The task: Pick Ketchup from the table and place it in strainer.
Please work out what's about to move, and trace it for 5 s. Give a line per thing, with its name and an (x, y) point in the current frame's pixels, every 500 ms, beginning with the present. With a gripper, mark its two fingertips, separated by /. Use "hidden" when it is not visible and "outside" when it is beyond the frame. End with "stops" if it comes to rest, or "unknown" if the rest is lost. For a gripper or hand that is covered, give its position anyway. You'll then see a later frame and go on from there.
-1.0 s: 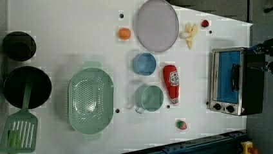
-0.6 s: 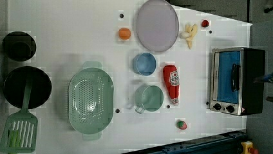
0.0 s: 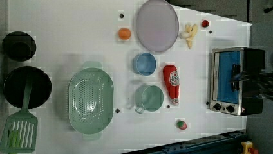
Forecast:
red plush ketchup bottle: (171, 83) (171, 83) (171, 83) (171, 83) (171, 82) (173, 81) (183, 76) (193, 72) (137, 92) (98, 101) (89, 99)
black robot gripper: (230, 80)/(247, 94) (197, 88)/(213, 93) (184, 82)/(200, 82) (171, 80)/(187, 81) (167, 84)/(181, 83) (169, 83)/(178, 82) (177, 79)/(187, 80) (184, 76)/(195, 77) (129, 95)/(140, 96) (88, 101)/(99, 102) (87, 97)/(104, 98)

